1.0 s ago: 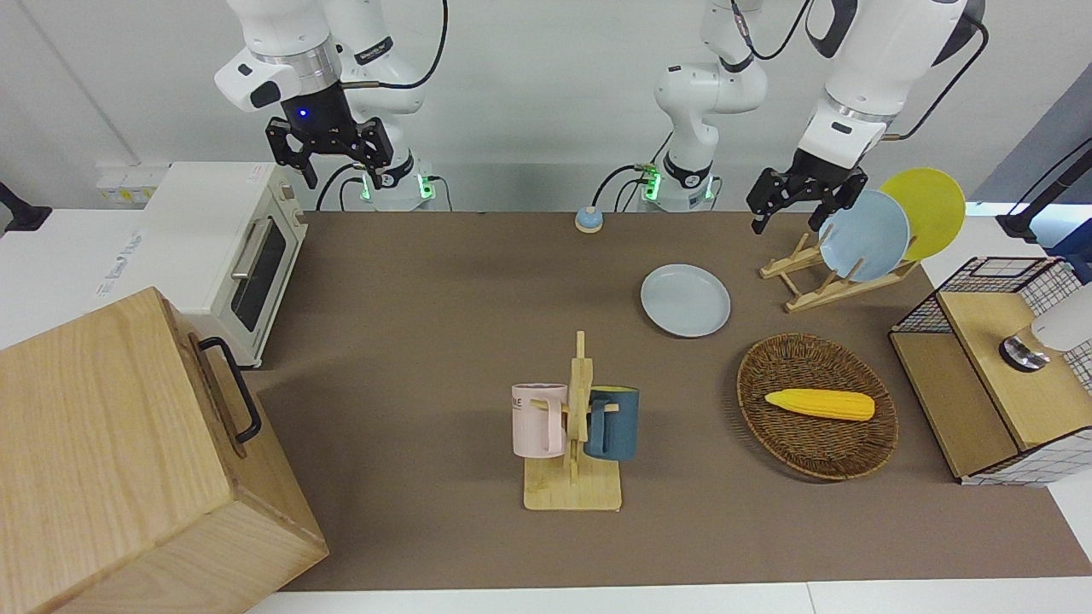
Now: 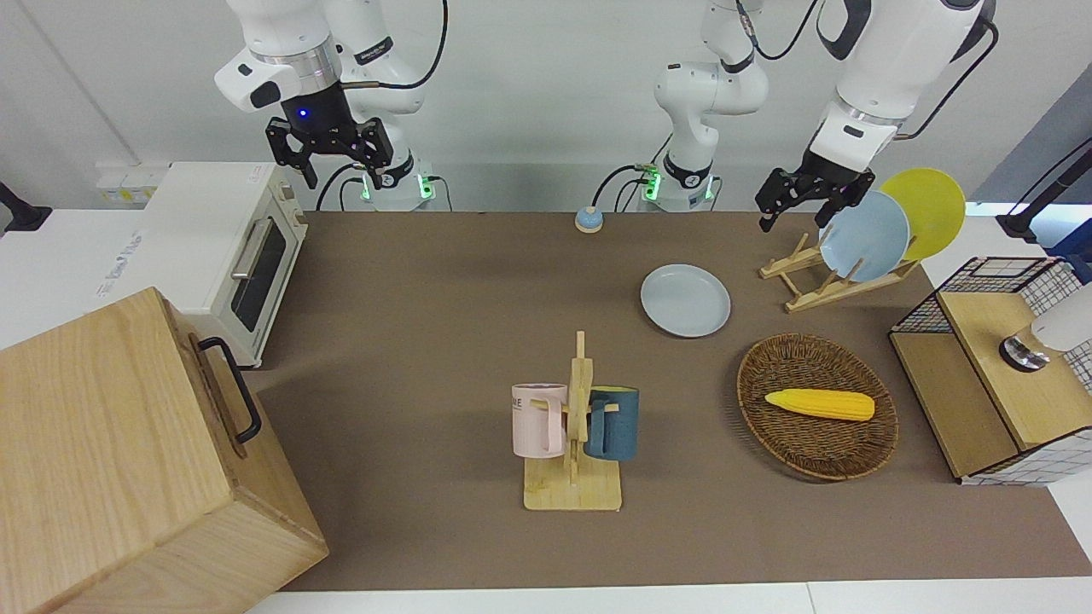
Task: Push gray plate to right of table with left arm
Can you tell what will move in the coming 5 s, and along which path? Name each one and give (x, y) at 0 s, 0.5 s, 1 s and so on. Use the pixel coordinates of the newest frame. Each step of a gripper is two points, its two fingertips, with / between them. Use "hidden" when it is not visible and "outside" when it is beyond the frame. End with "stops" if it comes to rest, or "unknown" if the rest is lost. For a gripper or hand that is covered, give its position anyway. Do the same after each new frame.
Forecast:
gray plate: (686, 300) (686, 300) (686, 300) (686, 300) (686, 300) (686, 300) (686, 300) (682, 300) (661, 299) (641, 297) (573, 290)
right gripper: (763, 230)/(819, 229) (762, 232)/(818, 230) (746, 258)/(795, 252) (738, 272)/(773, 268) (731, 286)/(750, 283) (714, 292)/(721, 295) (707, 292)/(713, 295) (706, 291)/(709, 294) (686, 287)/(690, 291) (666, 283)/(671, 288) (597, 269)/(604, 276)

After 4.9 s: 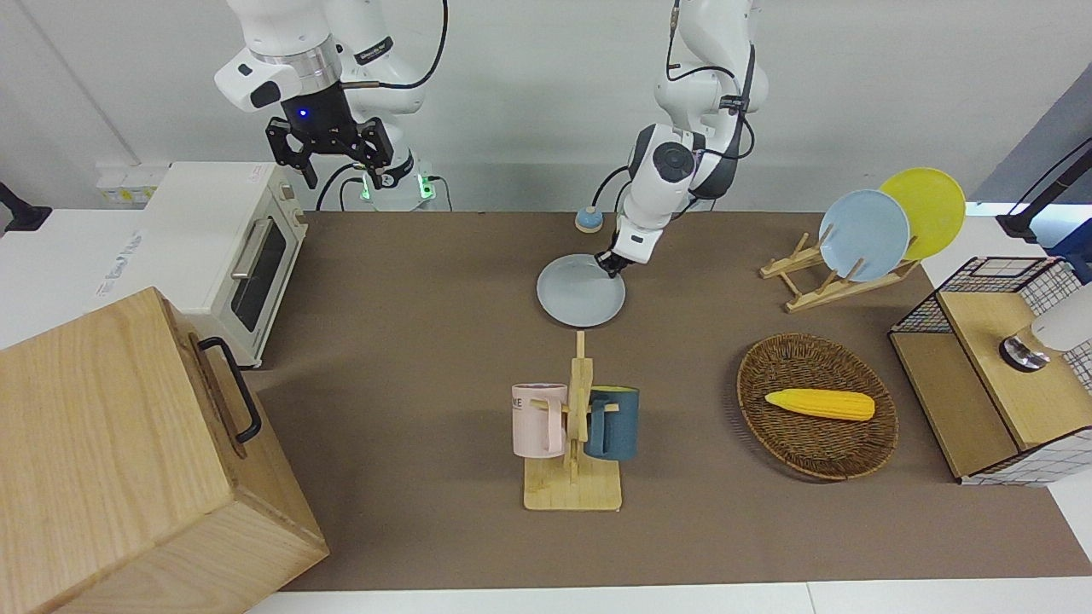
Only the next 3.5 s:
gray plate: (580, 290) (530, 289) (515, 295) (493, 298) stops
right gripper: (604, 269)/(611, 276) (555, 265)/(562, 272) (541, 275)/(549, 281) (520, 276)/(527, 283) (525, 278)/(532, 285) (562, 285)/(571, 291) (654, 284)/(670, 285) (739, 283)/(763, 280)

